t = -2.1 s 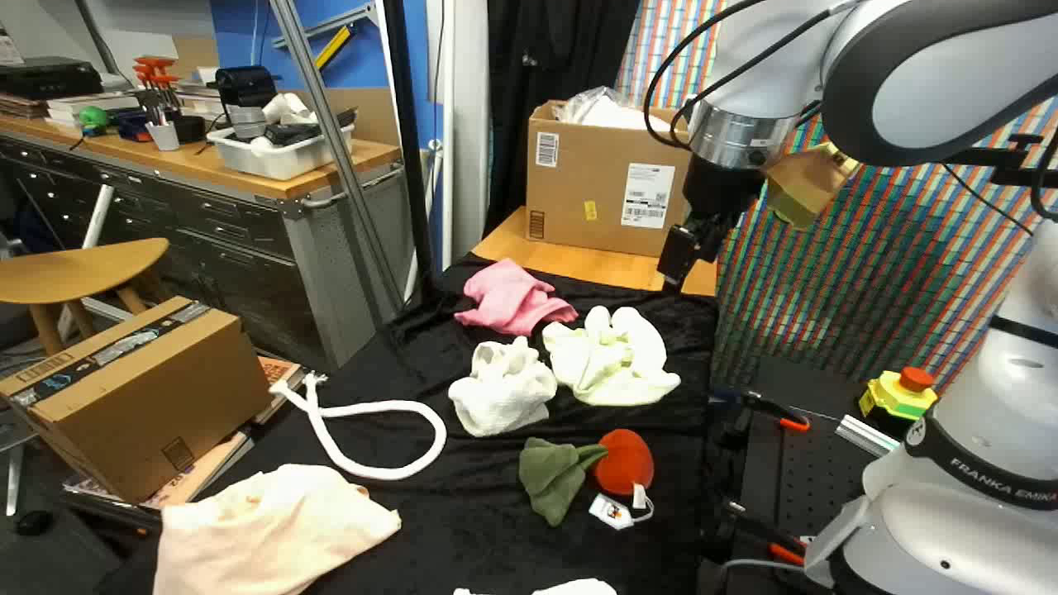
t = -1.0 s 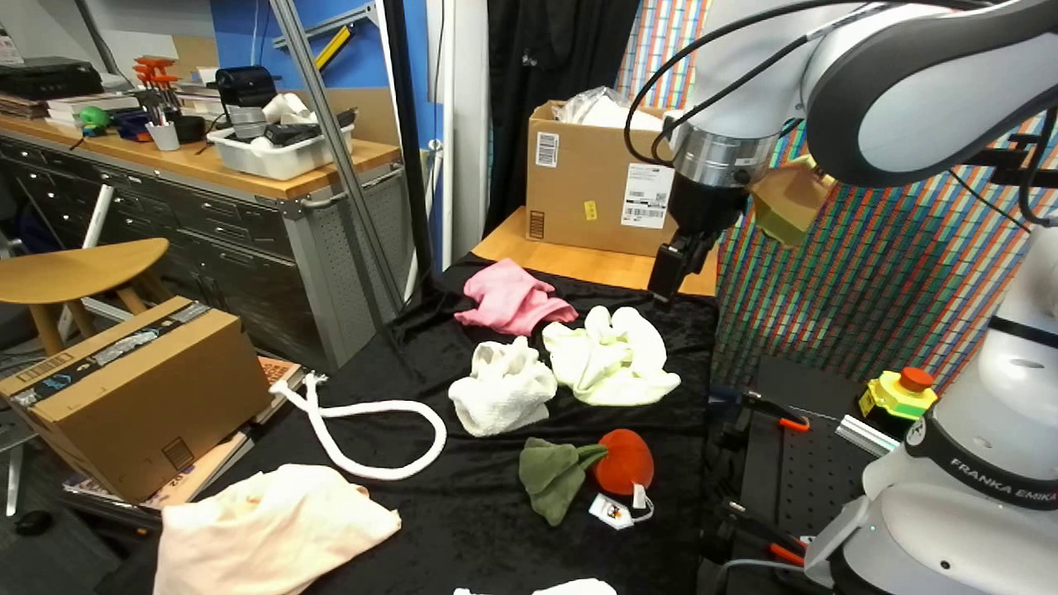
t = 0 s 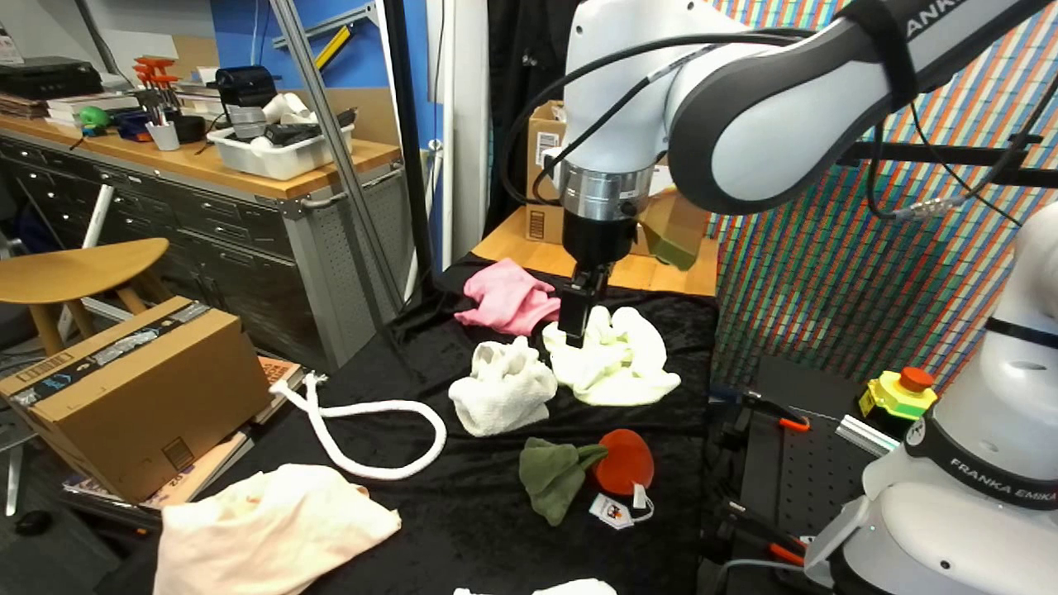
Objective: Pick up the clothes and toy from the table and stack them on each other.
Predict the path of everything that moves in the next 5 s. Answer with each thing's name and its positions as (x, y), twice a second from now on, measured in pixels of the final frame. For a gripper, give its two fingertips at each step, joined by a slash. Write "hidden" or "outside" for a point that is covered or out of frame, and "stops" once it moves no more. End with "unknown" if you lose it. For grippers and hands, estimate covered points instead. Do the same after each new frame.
white towel: (503, 388) (503, 388) (503, 388) (501, 387) (499, 384) (496, 382) (486, 378) (456, 375) (410, 394) (371, 421) (372, 442)
gripper: (594, 299)/(574, 342) (549, 323)/(538, 368) (532, 350)/(527, 394) (517, 360)/(514, 403) (511, 356)/(508, 397) (507, 373)/(506, 392) (499, 370)/(498, 380) (471, 352)/(469, 363) (421, 366)/(416, 379) (376, 377)/(367, 391) (395, 376)/(364, 425)

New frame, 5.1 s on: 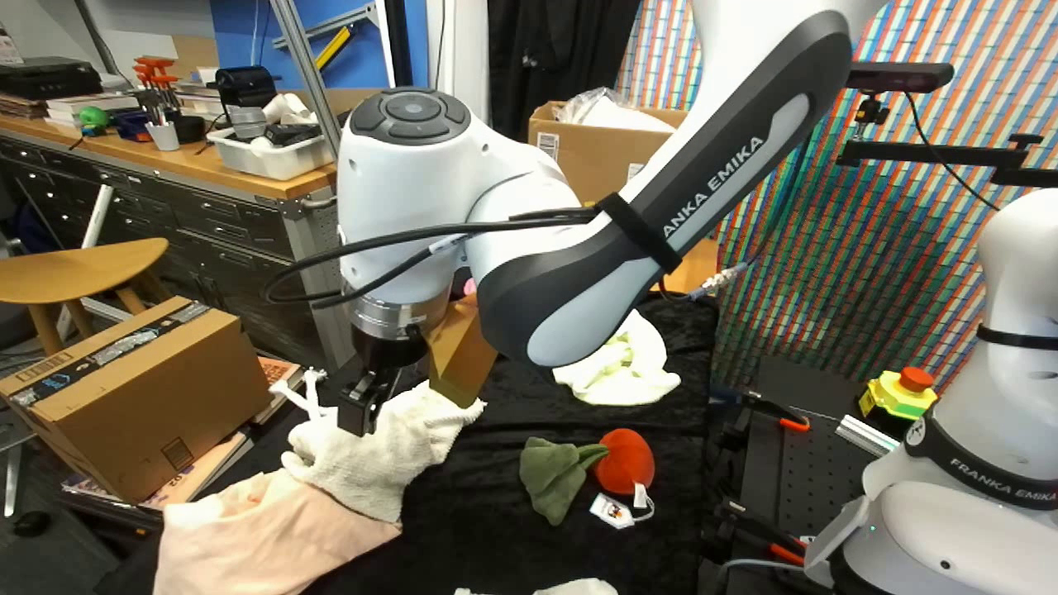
gripper: (404, 369)/(367, 425) (477, 325)/(445, 372) (541, 285)/(512, 319) (558, 273)/(529, 296) (544, 292)/(515, 308) (544, 291)/(515, 306) (542, 285)/(514, 300) (531, 289)/(503, 303) (515, 294)/(497, 303) (504, 300)/(501, 302) (510, 294)/(507, 296)

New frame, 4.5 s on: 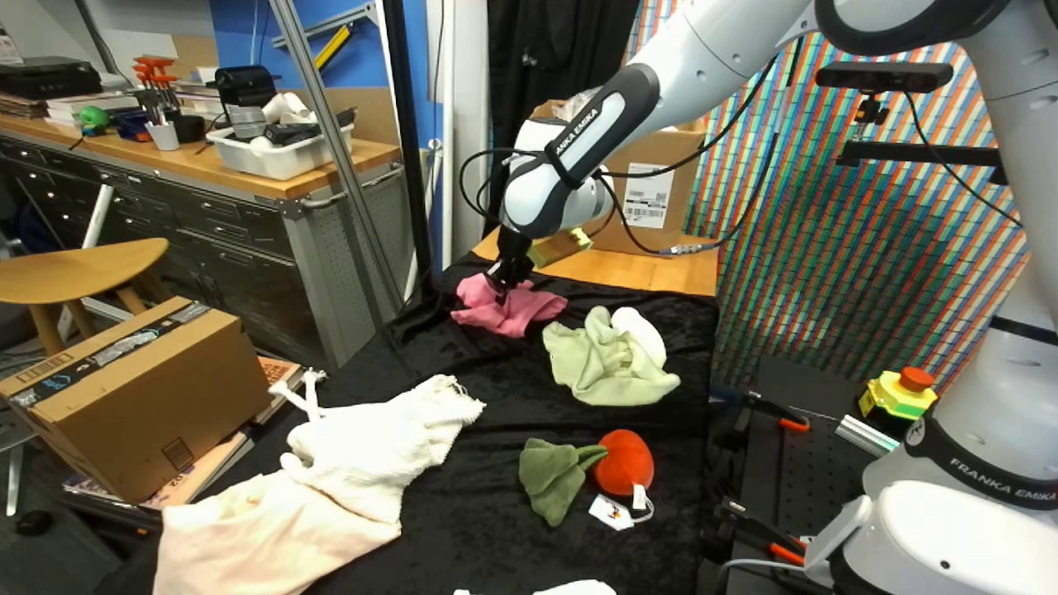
pink cloth: (506, 304) (515, 306) (520, 314) (497, 365) (428, 393) (403, 453) (392, 493) stops
gripper: (505, 301)/(501, 302) (511, 293)/(508, 295) (520, 285)/(517, 289) (494, 334)/(492, 340) (426, 355)/(423, 363) (378, 372)/(372, 382) (387, 349)/(357, 394) (446, 319)/(409, 369) (558, 321)/(526, 360) (624, 325)/(590, 356) (650, 337)/(614, 362)

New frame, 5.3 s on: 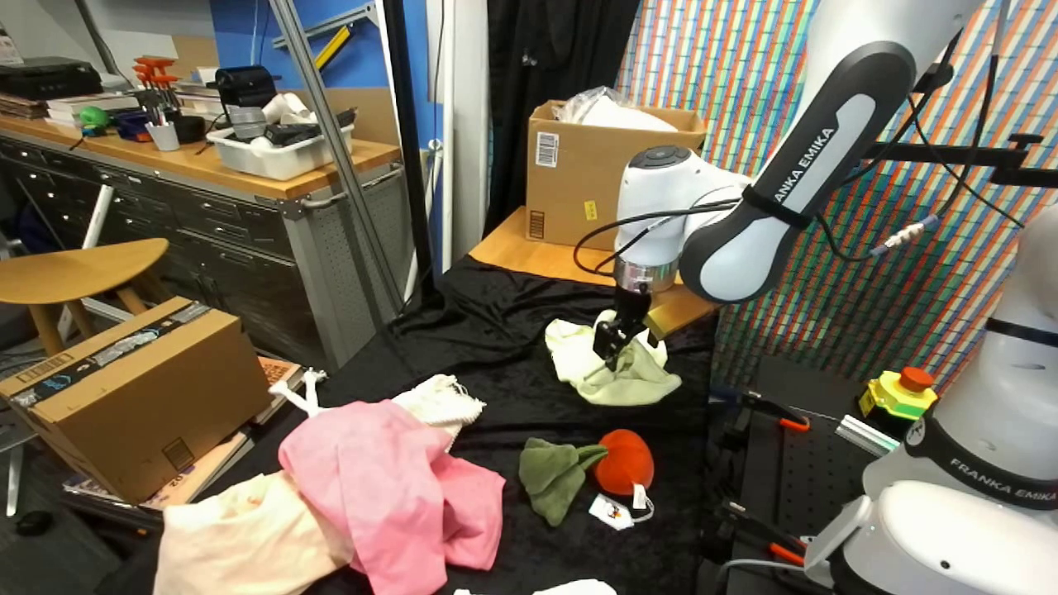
pale green cloth: (612, 360) (611, 360) (610, 360) (609, 361) (605, 362) (601, 361) (579, 350) (529, 325) (482, 318) (441, 356) (394, 380)
gripper: (649, 345)/(611, 366) (634, 355)/(596, 373) (625, 349)/(587, 365) (628, 352)/(588, 367) (610, 365)/(590, 372) (600, 372)/(596, 373) (586, 339)/(583, 340) (541, 287)/(538, 289) (487, 307)/(484, 310) (455, 351)/(452, 356) (393, 357)/(390, 362)

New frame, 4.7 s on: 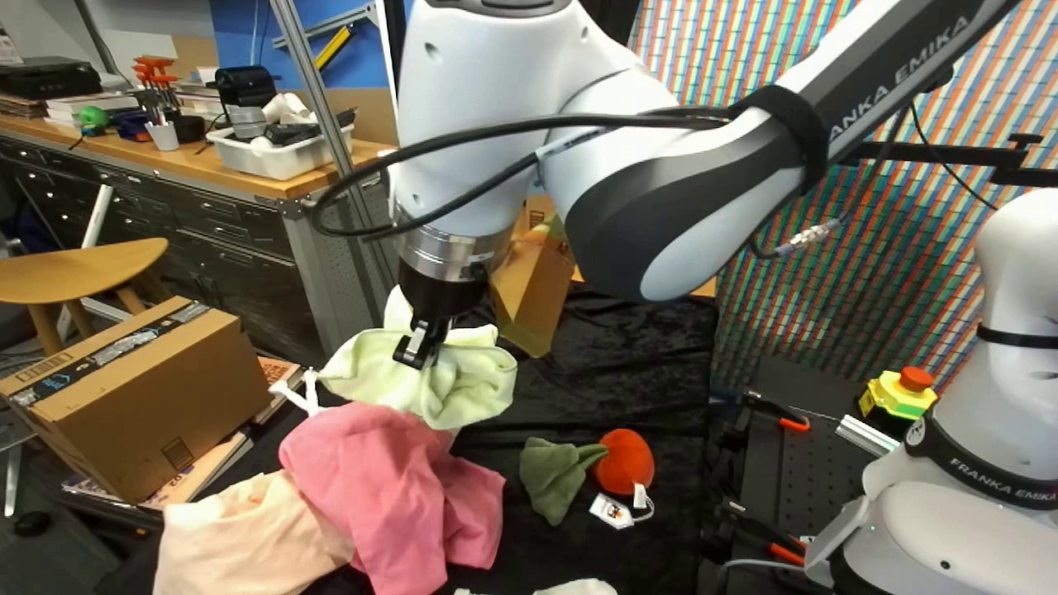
pale green cloth: (420, 369) (372, 390) (370, 402) (372, 413) stops
gripper: (427, 352)/(424, 357) (376, 368)/(373, 373) (369, 362)/(352, 399) (400, 342)/(371, 408) (492, 357)/(467, 415) (584, 394)/(564, 449) (634, 425)/(615, 479) (639, 426)/(619, 477) (633, 423)/(612, 471) (626, 432)/(613, 463) (620, 444)/(616, 453)

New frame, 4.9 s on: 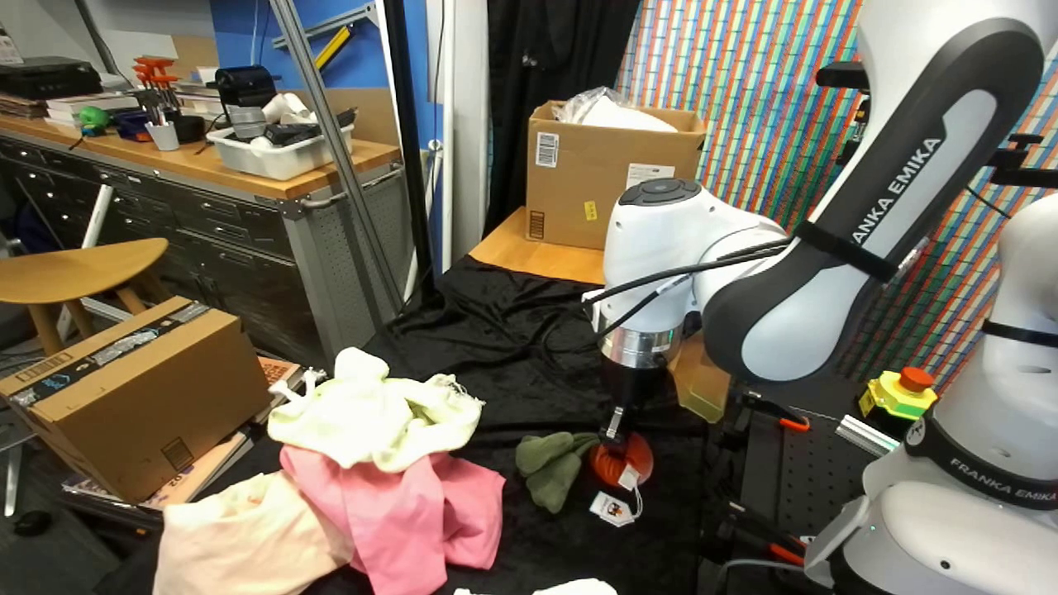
plush carrot toy: (585, 466) (572, 455) (547, 438) (508, 411) (481, 386) (474, 383) (477, 393) (477, 407) (468, 436) (462, 460) (476, 463)
gripper: (620, 444)/(616, 454) (612, 438)/(609, 446) (576, 417)/(572, 424) (532, 396)/(527, 402) (504, 368)/(498, 373) (521, 379)/(516, 385) (527, 382)/(523, 388) (496, 383)/(492, 390) (475, 417)/(470, 426) (485, 428)/(466, 473) (486, 410)/(460, 474)

